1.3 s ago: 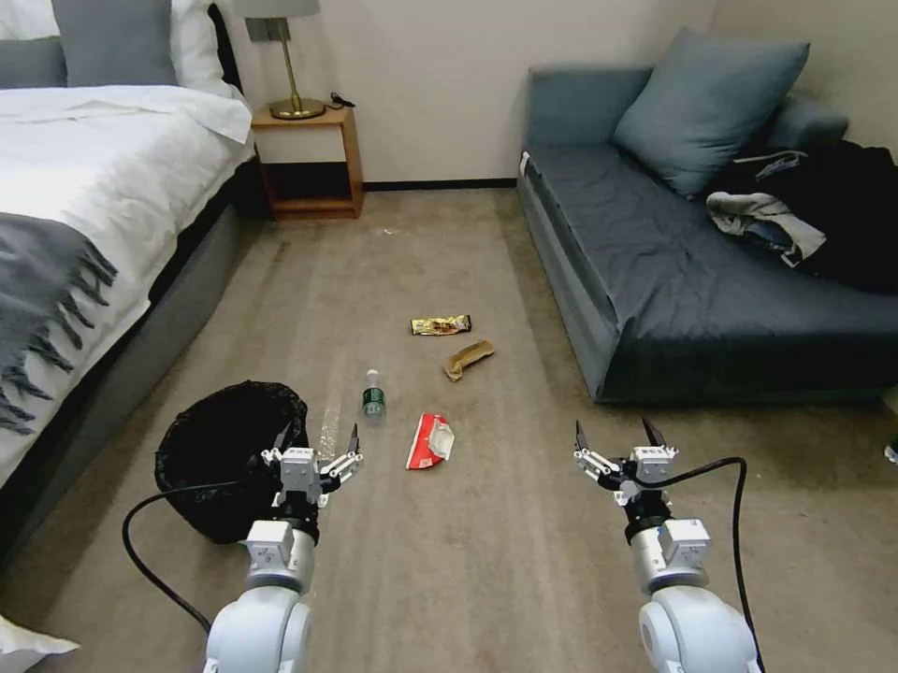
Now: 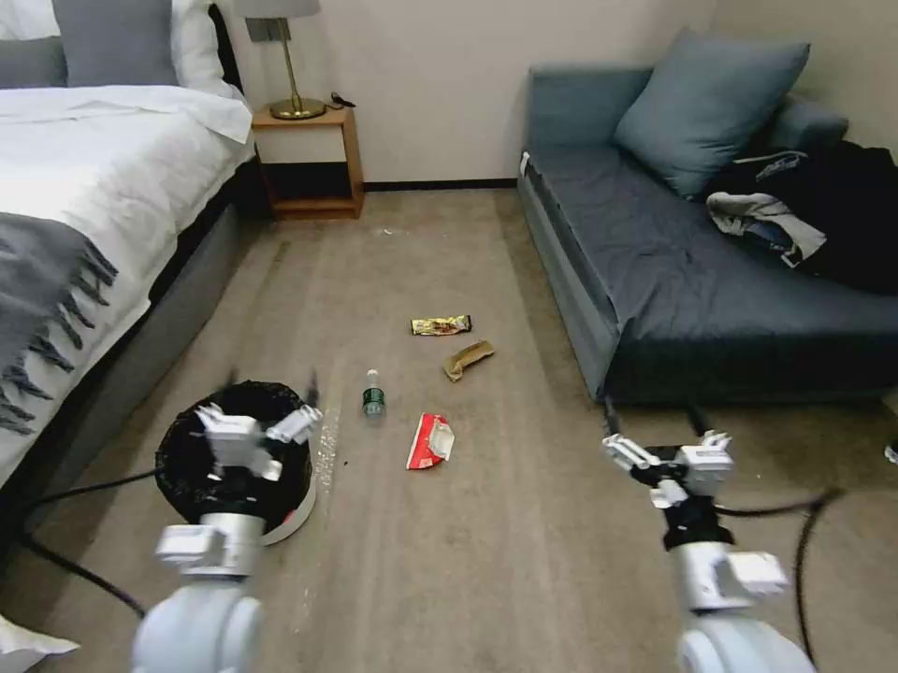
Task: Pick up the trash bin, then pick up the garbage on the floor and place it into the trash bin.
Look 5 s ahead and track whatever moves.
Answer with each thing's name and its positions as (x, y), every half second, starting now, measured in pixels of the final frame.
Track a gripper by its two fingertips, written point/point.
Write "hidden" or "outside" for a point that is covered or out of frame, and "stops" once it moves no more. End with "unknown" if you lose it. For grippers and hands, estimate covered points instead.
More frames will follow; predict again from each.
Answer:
trash bin with black liner: (236, 463) (236, 463) (236, 463) (236, 463) (236, 463) (236, 463) (236, 463) (236, 463) (236, 463) (227, 453) (212, 437)
robot's left gripper: (217, 354)/(299, 355) (133, 291)/(245, 303) (133, 300)/(240, 309) (115, 336)/(199, 321) (60, 362)/(139, 336) (73, 410)/(143, 383) (101, 443)/(163, 415) (121, 472)/(179, 440) (143, 477)/(188, 448) (166, 469)/(185, 457) (173, 467)/(177, 465)
robot's right gripper: (703, 389)/(619, 393) (755, 356)/(646, 377) (738, 362)/(636, 388) (683, 378)/(599, 404) (652, 388)/(578, 415) (625, 389)/(557, 417) (605, 399)/(541, 428) stops

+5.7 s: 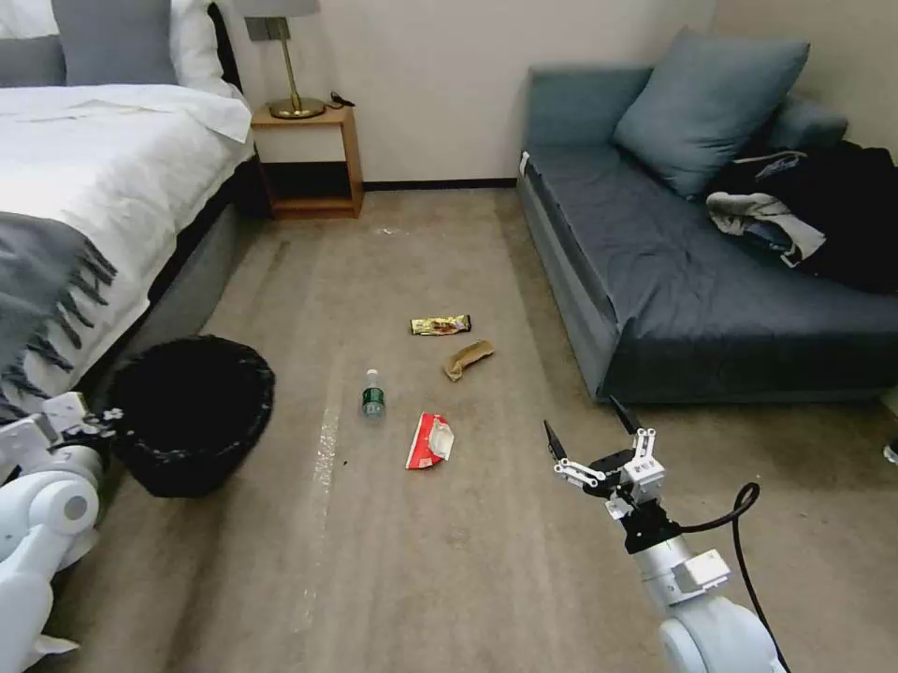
red and white tissue pack: (429, 442) (429, 442) (429, 442) (429, 442) (429, 449) (429, 468) (428, 490) (428, 516) (427, 543) (426, 569) (425, 595)
robot's right gripper: (613, 400)/(548, 424) (629, 392)/(559, 412) (614, 396)/(544, 420) (612, 396)/(542, 421) (609, 392)/(540, 417) (607, 390)/(538, 415) (603, 391)/(535, 417) (599, 388)/(531, 414) (594, 391)/(527, 418) (590, 392)/(524, 419) (562, 398)/(499, 436)

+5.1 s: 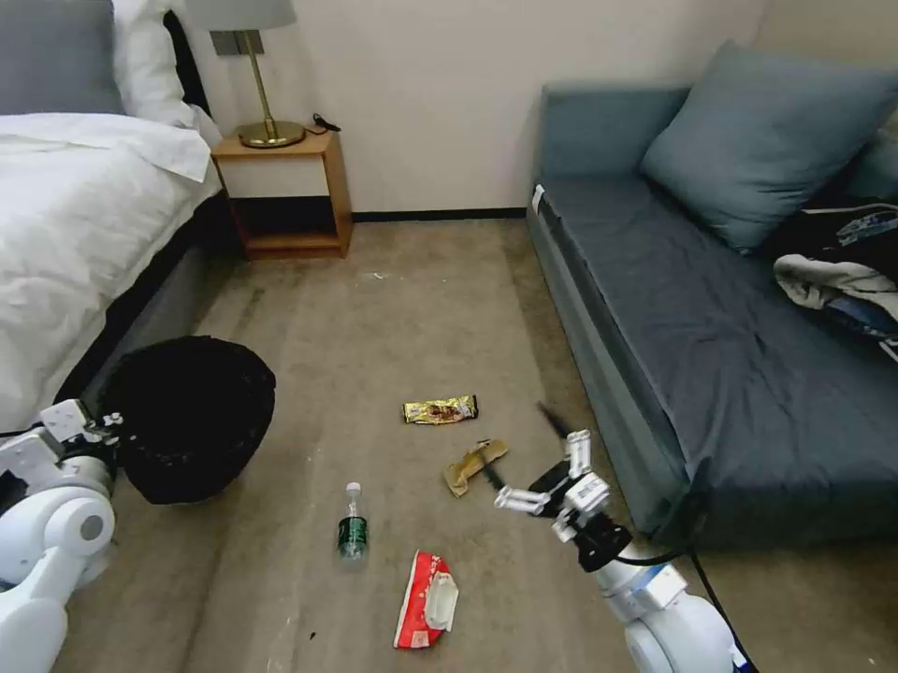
trash bin with black liner: (188, 418) (197, 420) (207, 434) (215, 435) (219, 435) (220, 430) stops
red and white tissue pack: (425, 600) (425, 600) (425, 600) (425, 600) (425, 600) (425, 600) (425, 600) (425, 601) (425, 605) (424, 616) (441, 581)
robot's left gripper: (111, 411)/(116, 409) (119, 411)/(124, 408) (131, 427)/(136, 425) (142, 432)/(147, 429) (147, 431)/(152, 429) (148, 429)/(152, 427) (150, 421)/(154, 419) stops
robot's right gripper: (547, 404)/(487, 446) (470, 469)/(428, 523) (415, 528)/(369, 575) (410, 540)/(368, 584) (436, 530)/(393, 568) (437, 560)/(390, 593) (436, 563)/(389, 595) (452, 561)/(407, 593) (447, 570)/(408, 599) (435, 584)/(420, 594) (434, 574)/(433, 574)

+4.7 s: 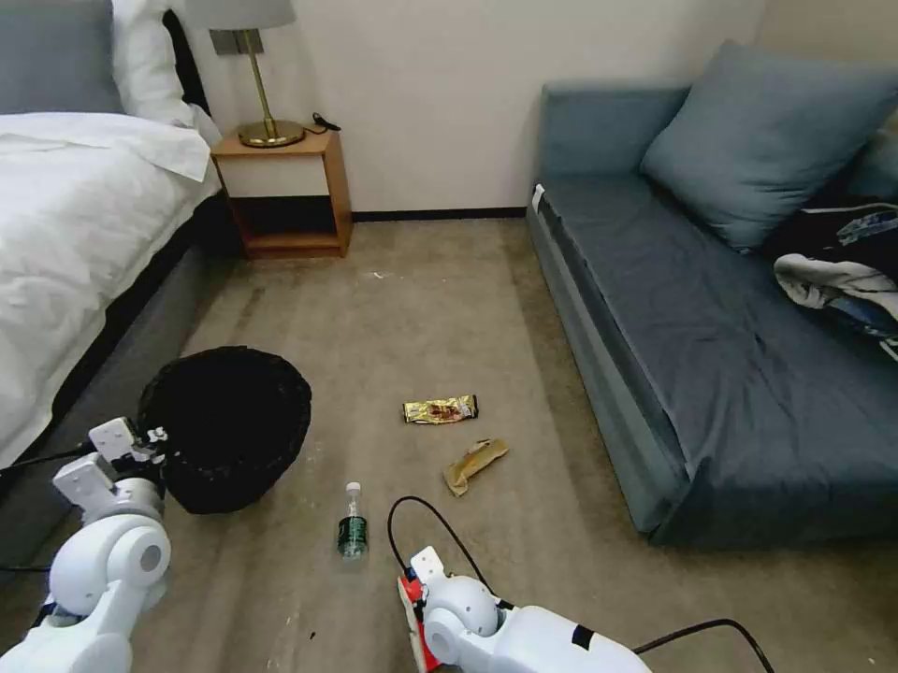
trash bin with black liner: (224, 428) (223, 428) (222, 426) (223, 431) (226, 436) (231, 438) stops
red and white tissue pack: (425, 624) (451, 552) (469, 451) (409, 355) (342, 341) (303, 369) (265, 397) (239, 415) (254, 449) (256, 457) (257, 458)
robot's left gripper: (152, 422)/(157, 420) (153, 423)/(158, 421) (145, 421)/(150, 419) (148, 427)/(153, 425) (156, 435)/(161, 432) (164, 437)/(169, 435) (168, 437)/(172, 434) (169, 437)/(173, 435) (166, 436)/(170, 433) (160, 437)/(164, 435) (151, 435)/(155, 433)
robot's right gripper: (432, 589)/(428, 592) (452, 531)/(452, 531) (484, 428)/(484, 428) (423, 314)/(422, 314) (303, 311)/(302, 311) (219, 350)/(219, 350) (230, 371)/(230, 371) (247, 389)/(247, 389) (239, 367)/(211, 385) (331, 287)/(273, 306) (470, 313)/(411, 328)

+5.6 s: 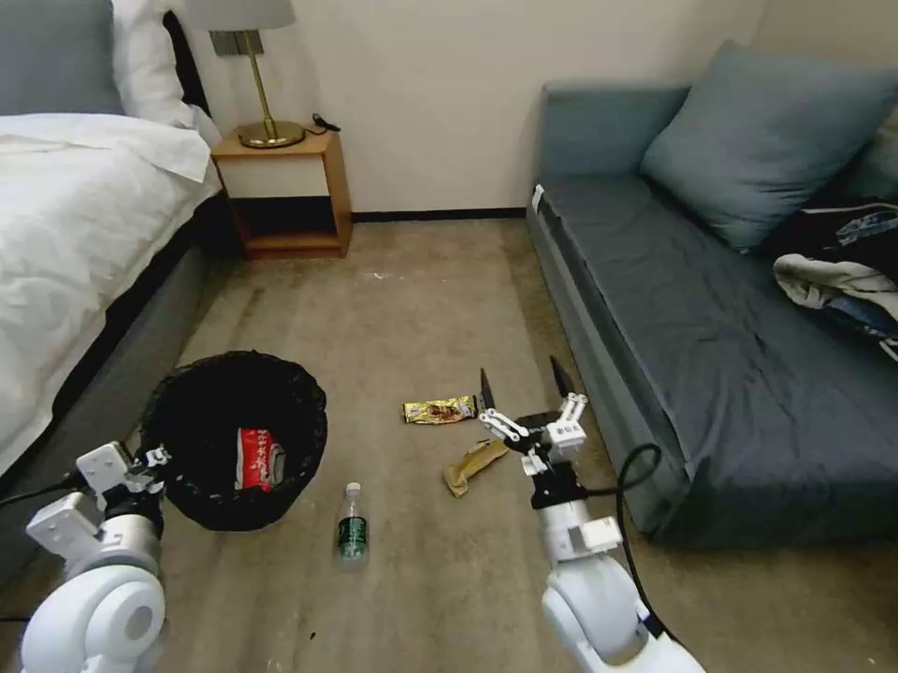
robot's right gripper: (555, 362)/(486, 374) (609, 411)/(535, 419) (603, 448)/(528, 457) (594, 458)/(520, 467) (582, 462)/(509, 473) (580, 462)/(508, 474) (575, 458)/(504, 470) (572, 457)/(502, 469) (506, 442)/(446, 471) (475, 445)/(425, 473) (417, 502)/(371, 540)

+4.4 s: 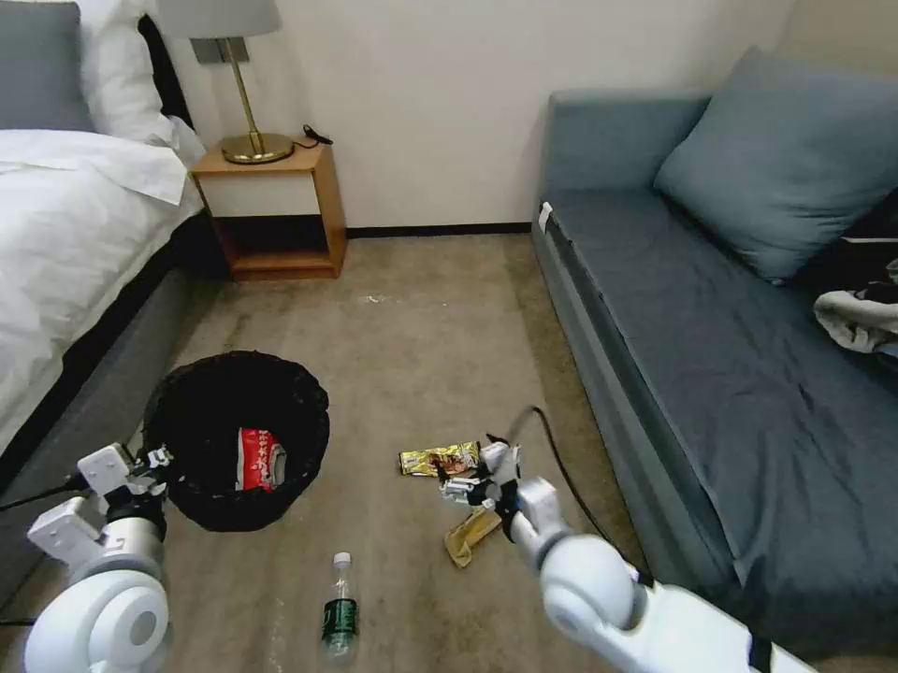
trash bin with black liner: (236, 440) (230, 450) (229, 457) stops
red and white tissue pack: (260, 460) (255, 468) (253, 475) stops
robot's left gripper: (156, 438)/(161, 436) (150, 449)/(155, 446) (149, 458)/(153, 455) stops
robot's right gripper: (487, 438)/(436, 464) (426, 491)/(379, 528) (385, 537)/(339, 580) (363, 556)/(321, 607) (346, 536)/(304, 584) (383, 510)/(345, 549) (345, 530)/(303, 575) (350, 560)/(308, 609) (358, 571)/(317, 622) (362, 581)/(322, 632) (358, 590)/(327, 629)

